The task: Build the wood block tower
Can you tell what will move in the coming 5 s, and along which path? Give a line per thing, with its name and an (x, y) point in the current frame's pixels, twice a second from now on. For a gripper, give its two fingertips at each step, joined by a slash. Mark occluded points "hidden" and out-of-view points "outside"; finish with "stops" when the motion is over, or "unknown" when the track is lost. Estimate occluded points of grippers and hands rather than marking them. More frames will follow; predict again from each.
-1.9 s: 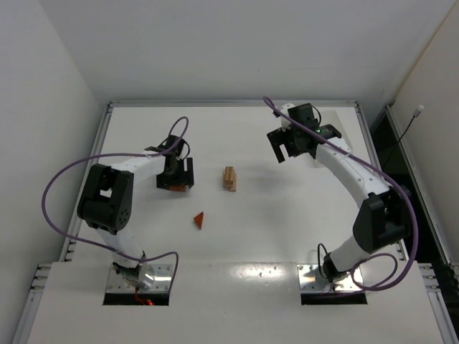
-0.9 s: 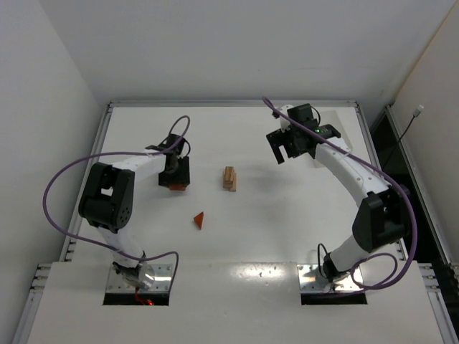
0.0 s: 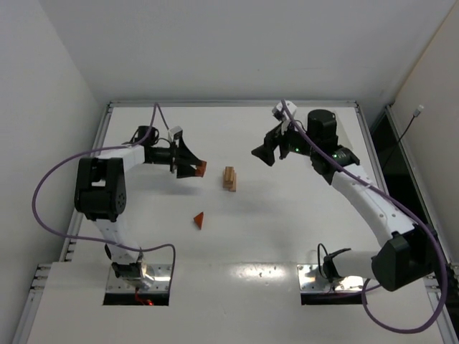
reddish-brown wooden arch block: (201, 169) (197, 161) (194, 154) (192, 150) (192, 150) (192, 150) (198, 152) (222, 160) (248, 168) (272, 172) (280, 176)
robot's left gripper: (200, 172)/(201, 164) (196, 164)/(195, 155) (195, 158)/(194, 149) (193, 155)/(192, 147) (193, 154)/(192, 146) (192, 155)/(191, 145) (191, 157)/(190, 145) (171, 159)/(186, 156) (153, 154)/(177, 150) (148, 152)/(173, 147) (147, 153)/(172, 148)
robot's right gripper: (253, 152)/(264, 137) (224, 162)/(229, 147) (201, 169)/(204, 153) (193, 163)/(197, 147) (190, 162)/(193, 149) (191, 153)/(192, 150) (197, 156)/(198, 152) (228, 161)/(232, 158) (244, 168)/(249, 168) (269, 173)/(274, 173) (278, 176)/(283, 176)

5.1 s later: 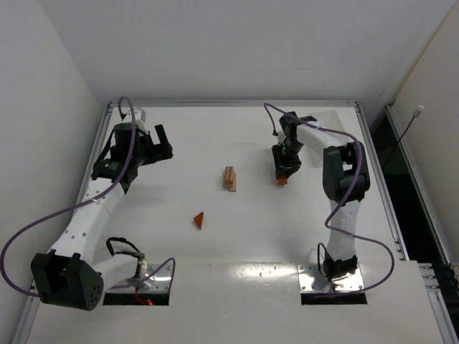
reddish-brown wooden arch block: (282, 177) (281, 178) (281, 178) (281, 178) (281, 178) (279, 174) (267, 159) (243, 162) (227, 165) (228, 166) (229, 168)
robot's left gripper: (147, 153)/(172, 148) (148, 157)/(172, 152) (147, 159)/(171, 153) stops
robot's right gripper: (279, 178)/(283, 178) (275, 176)/(286, 175) (282, 181)/(294, 179) (280, 179)/(291, 177) (275, 181)/(285, 180) (277, 176)/(281, 176) (263, 161)/(268, 161) (235, 162)/(240, 162) (221, 166)/(226, 166) (220, 168)/(225, 168) (225, 169)/(230, 169)

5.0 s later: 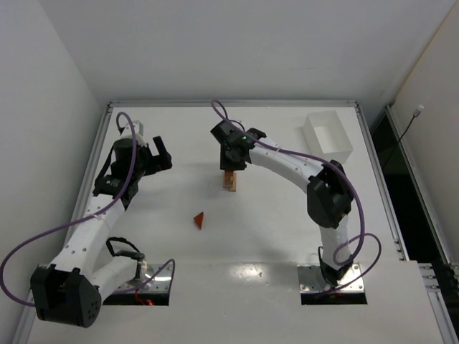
robot's left gripper: (147, 162)/(171, 157) (147, 163)/(171, 157) (146, 163)/(170, 157) (147, 164)/(171, 158) (150, 166)/(174, 162) (152, 166)/(175, 162) (152, 166)/(175, 162) (152, 166)/(175, 161) (152, 166)/(175, 161) (153, 166)/(176, 162) (178, 185)/(185, 183)
robot's right gripper: (226, 169)/(231, 169) (226, 172)/(231, 172) (226, 173)/(233, 173) (217, 174)/(237, 173) (244, 168)/(249, 167) (255, 167)/(255, 167) (244, 166)/(249, 165) (239, 166)/(247, 165) (236, 167)/(248, 165) (245, 167)/(254, 166) (272, 162)/(284, 160)

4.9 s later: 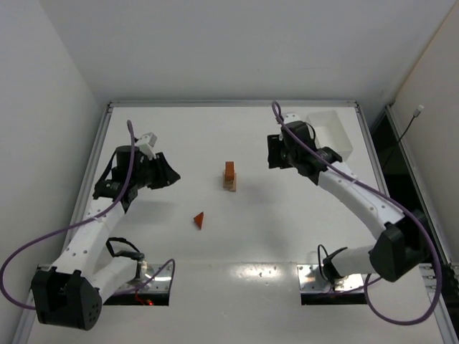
reddish-brown triangular block: (199, 220) (199, 220) (199, 220) (199, 220) (199, 220) (199, 220) (199, 220) (199, 220) (199, 220) (195, 213) (191, 205)
robot's left gripper: (175, 178)/(179, 177) (185, 221)/(193, 215) (199, 229)/(205, 217) (197, 197)/(203, 191) (195, 183)/(209, 189) (188, 196)/(199, 204) (196, 211)/(205, 218) (197, 215)/(205, 221) (198, 218)/(205, 223) (201, 219)/(203, 221) (198, 210)/(200, 212)
robot's right gripper: (269, 159)/(280, 158) (279, 168)/(291, 166) (285, 172)/(297, 170) (284, 173)/(296, 172) (283, 175)/(295, 173) (285, 176)/(297, 174) (286, 176)/(298, 174) stops

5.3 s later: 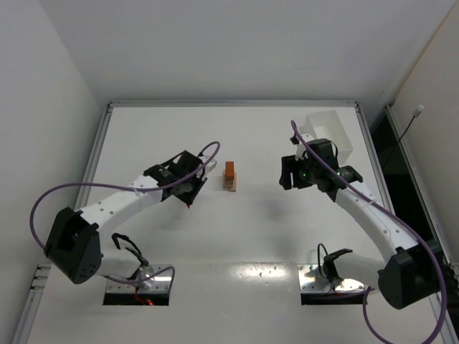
reddish-brown triangular block: (189, 200) hidden hidden (153, 190) (150, 197) (150, 197) (150, 197) (150, 197) (150, 197) (150, 196) (157, 189)
robot's left gripper: (191, 197)/(194, 199) (195, 183)/(197, 185) (173, 189)/(175, 191) (154, 190)/(156, 192) (151, 190)/(154, 191) (156, 175)/(171, 180) (159, 179)/(167, 178) (146, 190)/(156, 186) (147, 202)/(155, 198) (149, 200)/(156, 197) (154, 190)/(159, 189)
robot's right gripper: (280, 182)/(292, 179) (266, 184)/(276, 180) (267, 182)/(278, 178) (269, 180)/(280, 177) stops

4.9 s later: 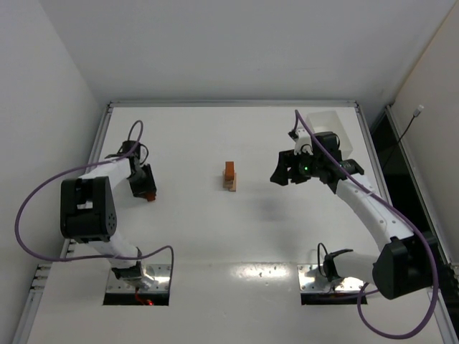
reddish-brown triangular block: (151, 195) (183, 161) (213, 157) (225, 163) (227, 165) stops
robot's left gripper: (151, 196)/(156, 195) (183, 160)/(189, 160) (214, 158)/(219, 158) (225, 165)/(231, 166) (226, 167)/(232, 167) (228, 168)/(234, 168) (229, 168)/(234, 168) (229, 169)/(234, 170) (222, 169)/(241, 169) (211, 149)/(237, 151) (158, 154)/(186, 156)
robot's right gripper: (271, 179)/(283, 176) (276, 180)/(288, 177) (280, 181)/(292, 178) (282, 181)/(294, 178) (282, 183)/(294, 181) (282, 185)/(294, 182) (282, 185)/(294, 182) (282, 185)/(294, 182) (282, 185)/(294, 182) (286, 186)/(299, 184) (297, 172)/(317, 168)

